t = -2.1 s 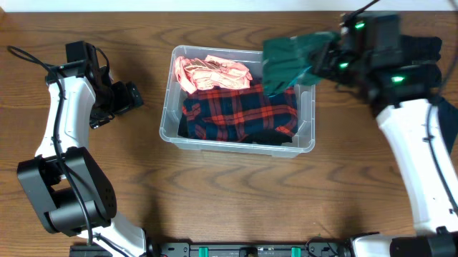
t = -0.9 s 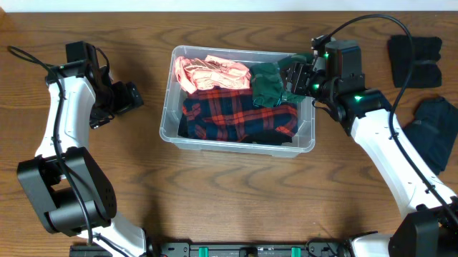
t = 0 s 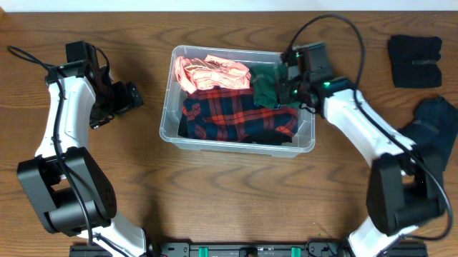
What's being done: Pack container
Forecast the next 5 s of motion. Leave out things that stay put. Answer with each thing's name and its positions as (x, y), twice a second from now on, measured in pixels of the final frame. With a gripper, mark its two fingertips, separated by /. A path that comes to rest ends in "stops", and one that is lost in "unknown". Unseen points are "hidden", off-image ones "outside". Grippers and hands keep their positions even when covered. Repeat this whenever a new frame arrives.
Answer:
black folded garment: (415, 61) (415, 61) (415, 61) (415, 61) (415, 61) (415, 61) (416, 61) (419, 54) (347, 61) (256, 73) (221, 96)
robot's right gripper: (281, 86)/(281, 86) (280, 74)/(283, 74) (327, 27)/(358, 29) (377, 44)/(409, 59) (423, 50)/(450, 66) (417, 64)/(441, 77) (426, 75)/(426, 75) (428, 63)/(429, 64) (384, 30)/(384, 30) (275, 71)/(275, 71) (236, 94)/(236, 94)

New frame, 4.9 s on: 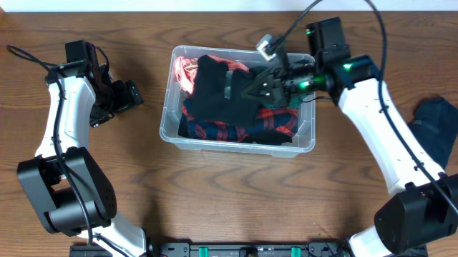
black folded garment: (224, 93) (210, 111) stops
robot's right gripper: (242, 91)/(242, 91) (221, 108)/(221, 108) (237, 92)/(256, 80) (240, 97)/(240, 97) (210, 113)/(210, 113) (199, 115)/(199, 115) (245, 91)/(269, 81) (404, 89)/(437, 110) (435, 117)/outside (432, 136)/(455, 152) (430, 141)/(445, 152)

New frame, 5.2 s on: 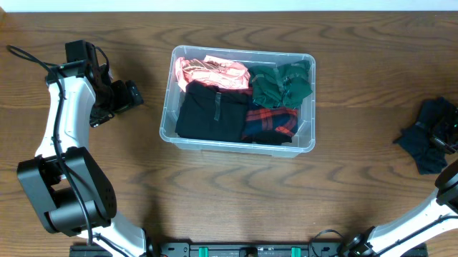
navy folded garment: (430, 135) (398, 98) (367, 61) (331, 62) (292, 90) (269, 109) (270, 114) (271, 115) stops
robot's right gripper: (437, 146)/(437, 146) (420, 134)/(420, 134) (396, 55)/(396, 55) (315, 72)/(315, 72) (296, 93)/(296, 93) (288, 104)/(288, 104) (285, 128)/(289, 113) (271, 95)/(279, 74) (244, 100)/(245, 96) (252, 100)/(254, 97) (247, 94)/(268, 68)

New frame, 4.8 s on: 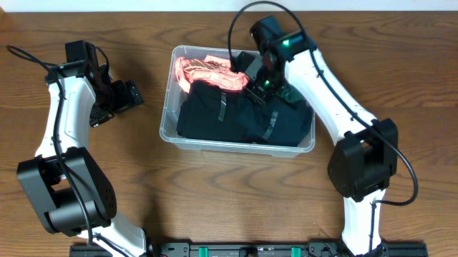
robot's right gripper: (250, 101)/(258, 91) (271, 78)/(302, 50) (306, 84)/(346, 54) (327, 51)/(374, 26) (345, 101)/(392, 85) (326, 145)/(365, 133) (330, 145)/(369, 138) stops

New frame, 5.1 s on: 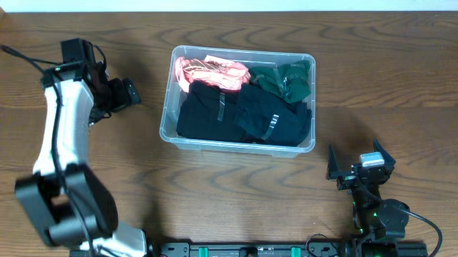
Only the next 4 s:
robot's left gripper: (106, 101)/(137, 87) (116, 50)/(159, 48) (126, 101)/(168, 105) (134, 129)/(172, 134) (129, 135)/(167, 138) (126, 139)/(165, 141) stops

